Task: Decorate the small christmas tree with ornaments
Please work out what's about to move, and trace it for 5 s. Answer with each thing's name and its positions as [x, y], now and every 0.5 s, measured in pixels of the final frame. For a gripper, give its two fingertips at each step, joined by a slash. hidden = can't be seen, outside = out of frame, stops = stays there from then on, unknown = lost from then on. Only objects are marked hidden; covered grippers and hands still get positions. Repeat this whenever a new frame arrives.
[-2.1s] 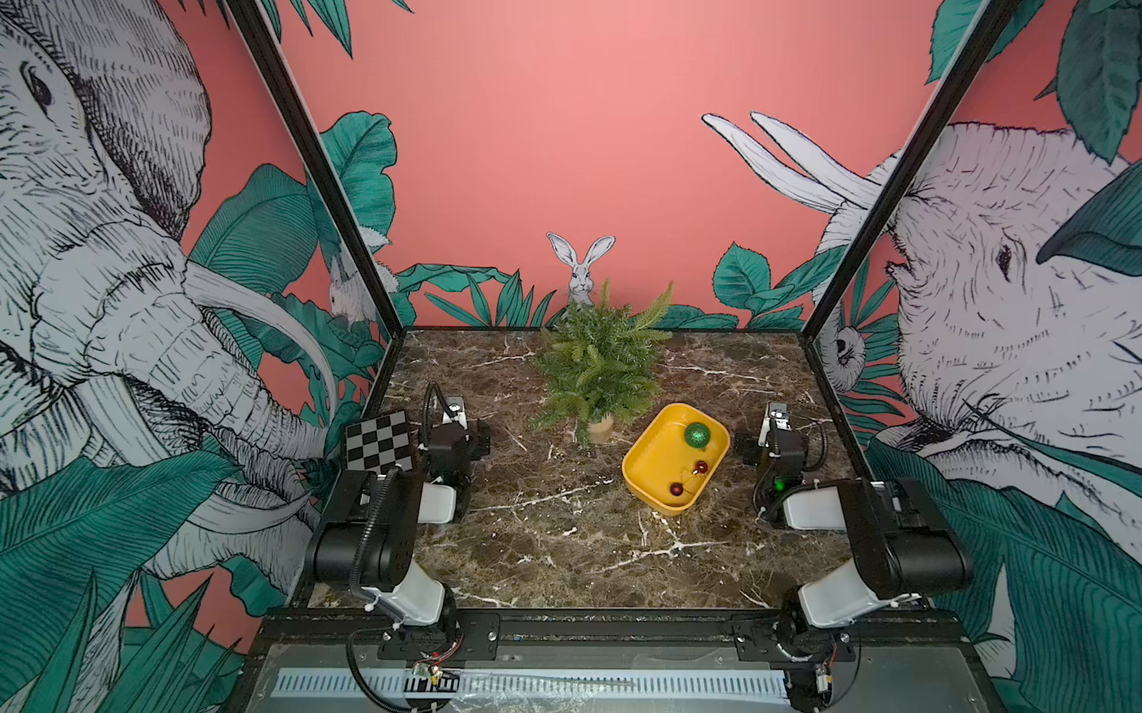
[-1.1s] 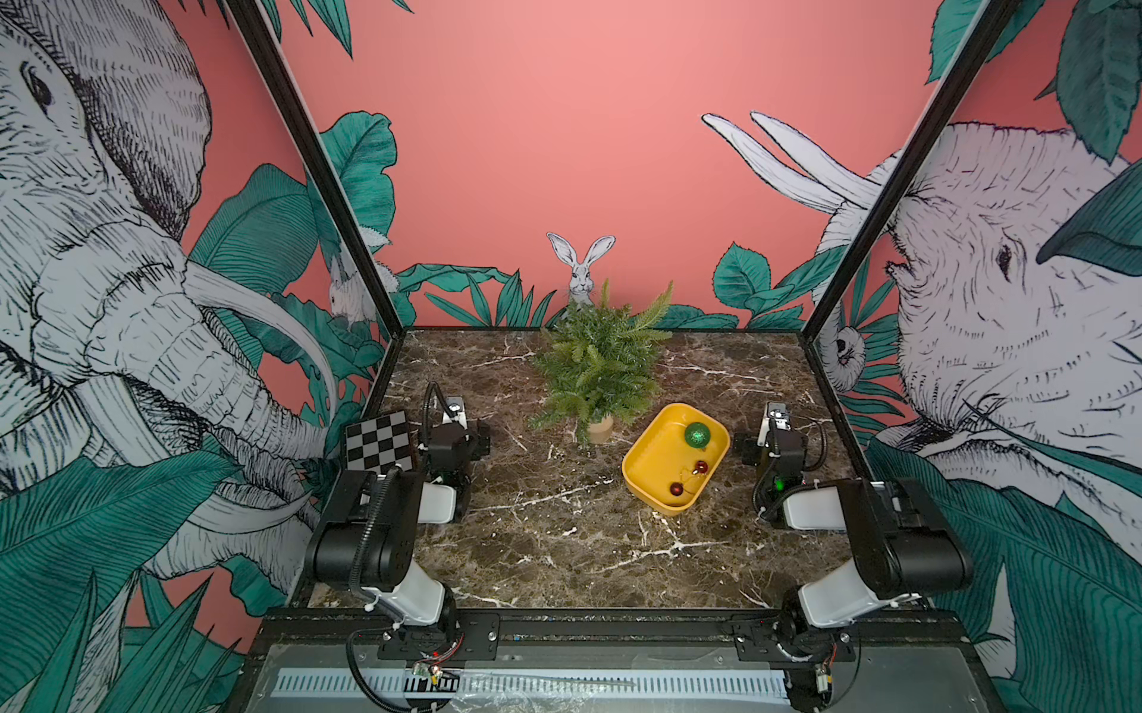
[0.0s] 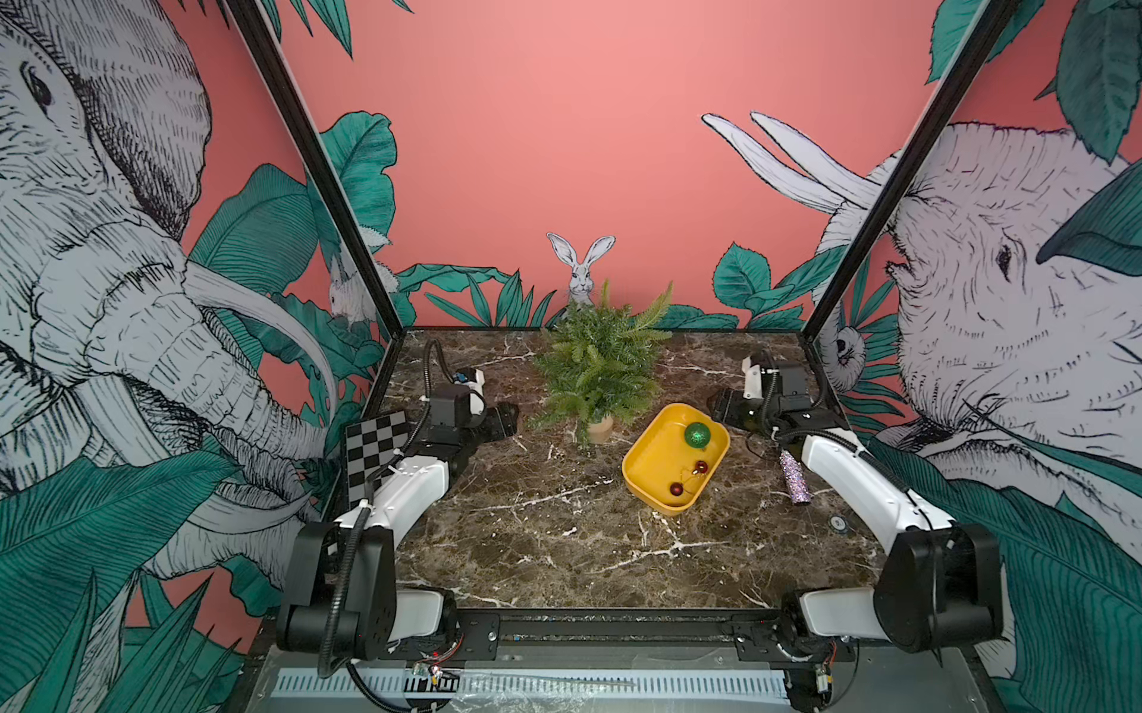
green glitter ball ornament: [696, 435] [696, 435] [695, 435] [692, 435] hidden hidden [719, 358] [690, 314] [659, 296] stops
robot's left gripper: [492, 414]/[518, 409] [512, 451]/[539, 448] [518, 459]/[544, 455] [519, 459]/[545, 454] [524, 442]/[550, 440] [554, 404]/[574, 409] [597, 384]/[614, 394] [613, 346]/[631, 359] [627, 339]/[643, 350] [631, 332]/[639, 337] [632, 327]/[632, 327]
robot's right gripper: [708, 402]/[734, 410] [683, 426]/[713, 424] [680, 433]/[710, 426] [678, 439]/[703, 433] [684, 433]/[708, 430] [699, 406]/[726, 405] [706, 351]/[731, 348] [670, 306]/[695, 306] [641, 289]/[666, 289] [632, 293]/[657, 293] [631, 296]/[656, 296]

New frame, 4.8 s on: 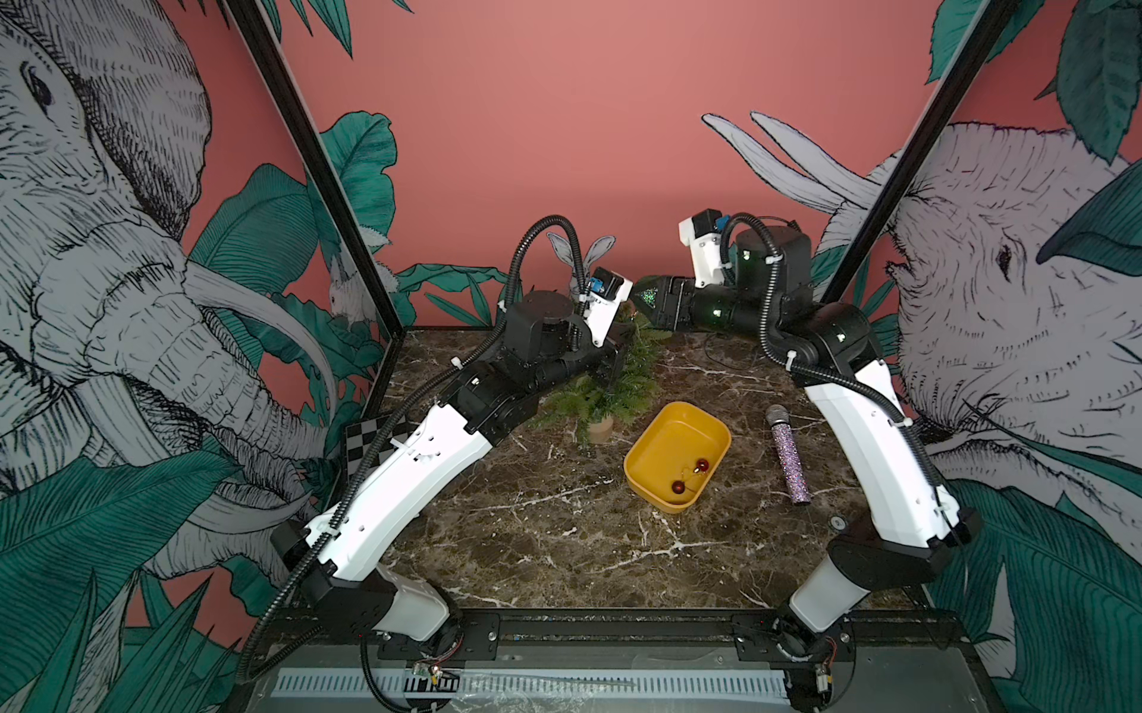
green glitter ball ornament: [649, 296] [651, 298] [644, 295] [646, 290] [645, 292] [643, 301] [647, 309] [648, 312] [637, 314] [629, 319] [632, 344]
robot's left gripper: [634, 330]/[635, 331] [628, 325]/[628, 325] [625, 313]/[625, 313] [618, 312]/[618, 312] [619, 314]/[619, 314] stops
robot's right gripper: [631, 293]/[656, 293] [634, 295]/[660, 295] [630, 292]/[656, 292] [634, 285]/[660, 287] [634, 286]/[659, 288] [629, 301]/[654, 304] [637, 305]/[666, 309] [634, 308]/[662, 313] [626, 309]/[645, 315] [634, 318]/[646, 322] [645, 350]/[650, 345]

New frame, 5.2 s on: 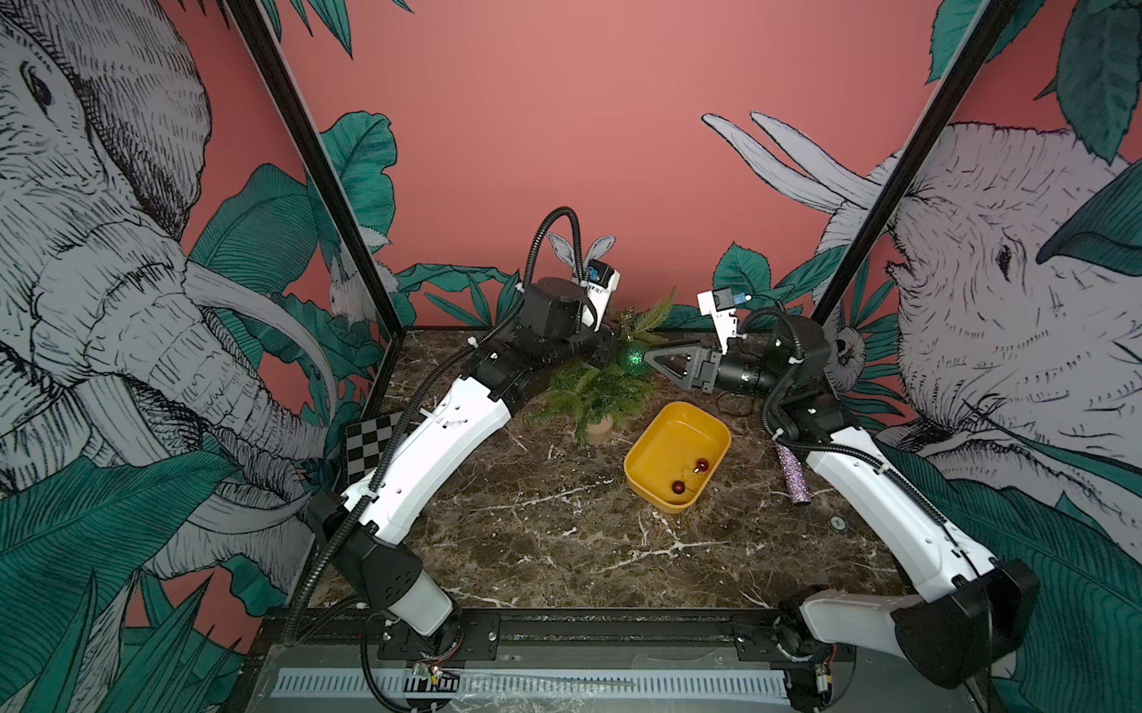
robot's left gripper: [615, 322]/[615, 322] [596, 321]/[618, 331] [581, 374]/[605, 390] [574, 437]/[594, 451] [575, 445]/[594, 457] stops
robot's right gripper: [645, 356]/[650, 350] [675, 371]/[686, 366] [690, 409]/[708, 412] [678, 440]/[696, 443] [685, 455]/[709, 455] [679, 461]/[699, 462] [674, 459]/[697, 462] [690, 454]/[707, 453] [687, 469]/[703, 467] stops

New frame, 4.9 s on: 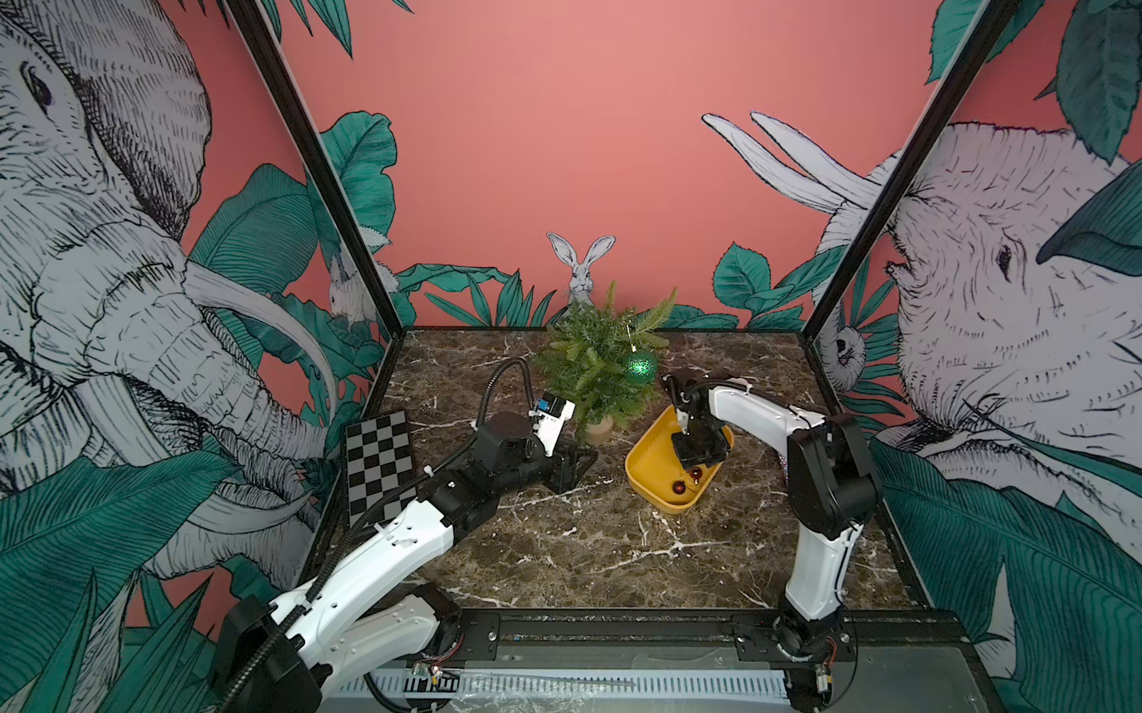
small red ball ornament: [696, 472] [693, 472] hidden hidden hidden hidden [605, 324] [599, 319] [594, 324] [598, 334] [600, 332]
robot's left gripper: [579, 446]/[597, 456] [579, 446]/[596, 455] [579, 445]/[596, 455] [584, 423]/[601, 433] [594, 377]/[608, 386] [564, 358]/[577, 364] [559, 355]/[576, 361] [560, 349]/[579, 356] stops
robot's right gripper: [688, 470]/[708, 466] [690, 478]/[702, 475] [695, 447]/[707, 445] [706, 429]/[718, 427] [690, 362]/[703, 359] [636, 330]/[648, 326] [600, 323]/[611, 318] [593, 312]/[604, 307] [583, 324]/[594, 319] stops

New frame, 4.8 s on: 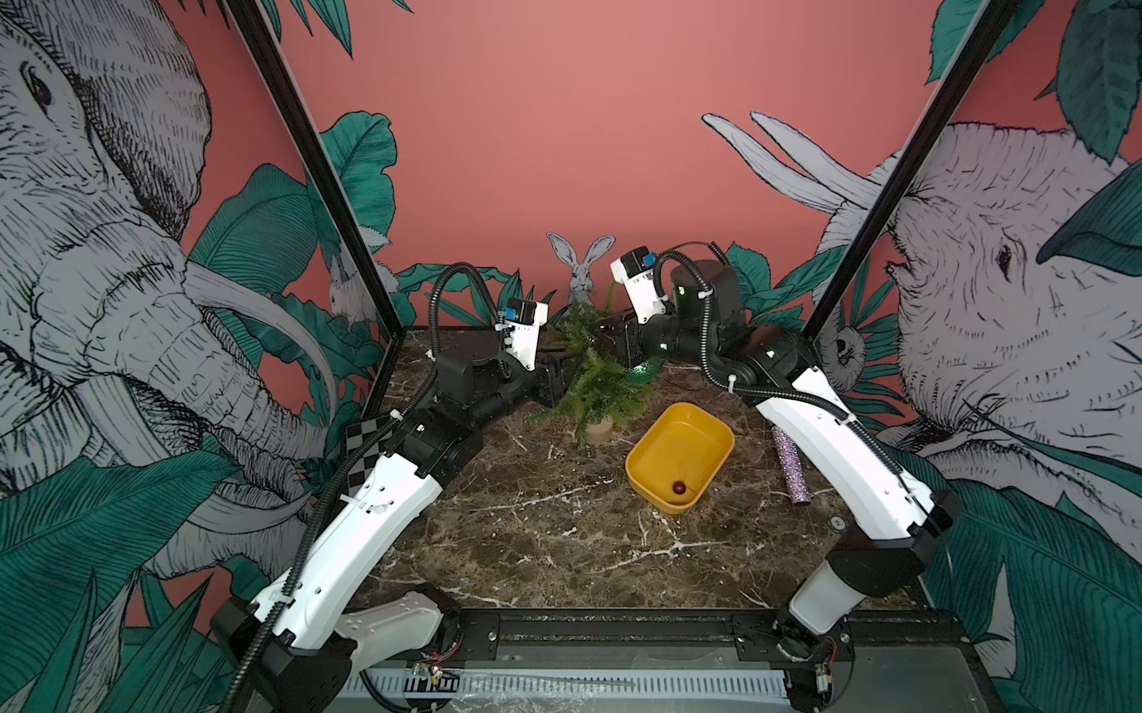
small red ball ornament: [601, 332] [598, 332] [598, 340] [600, 338] [601, 335] [598, 342] [601, 349] stops
robot's right gripper: [591, 328]/[602, 323] [586, 331]/[597, 326] [587, 341]/[597, 336] [596, 327]/[607, 322] [591, 327]/[602, 321] [590, 336]/[600, 330] [597, 339]/[608, 332] [596, 344]/[607, 337] stops

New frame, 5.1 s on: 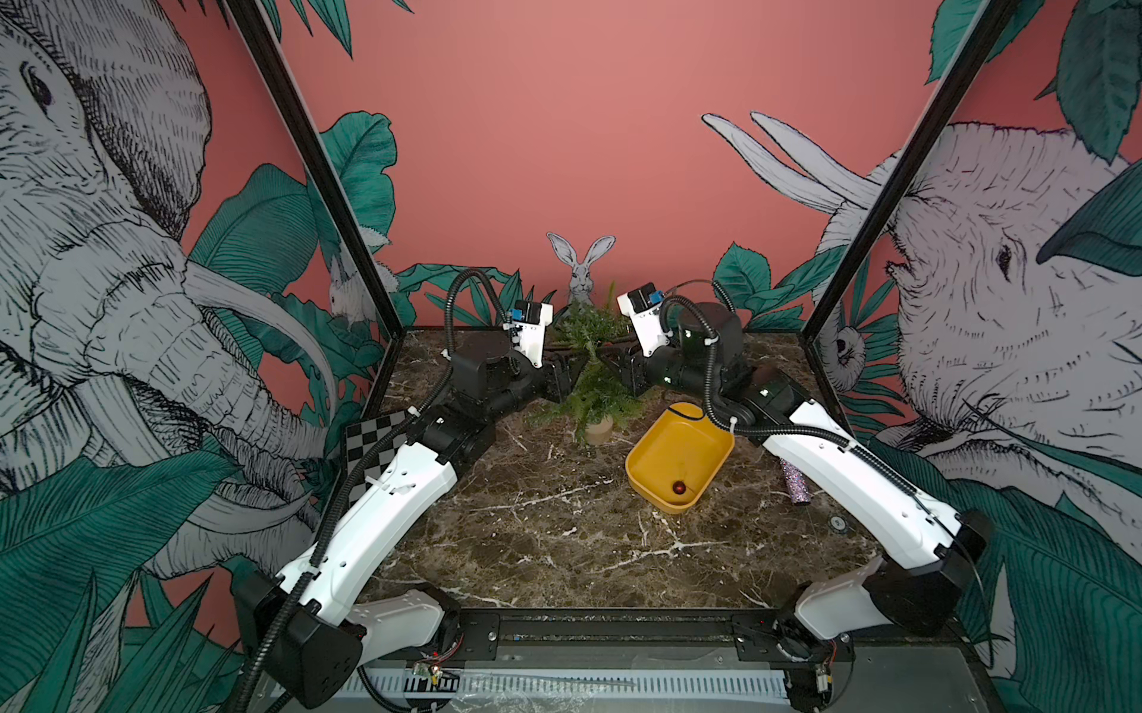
small red ball ornament: [598, 356] [595, 373] stops
small red ball ornament: [678, 487] [678, 487] [678, 487] [678, 487] [678, 487] [678, 486] [673, 474] [662, 450] [664, 453] hidden hidden
robot's left gripper: [573, 350]/[587, 353] [573, 350]/[587, 353] [557, 363]/[579, 368] [554, 412]/[575, 418] [555, 438]/[575, 442] stops
robot's right gripper: [597, 353]/[607, 346] [603, 362]/[620, 351] [635, 386]/[655, 374] [674, 425]/[694, 423] [676, 456]/[693, 455] [676, 466]/[688, 465] [675, 445]/[676, 445] [664, 441]/[683, 441] [658, 445]/[674, 445] [663, 452]/[679, 452] [664, 455]/[677, 454]

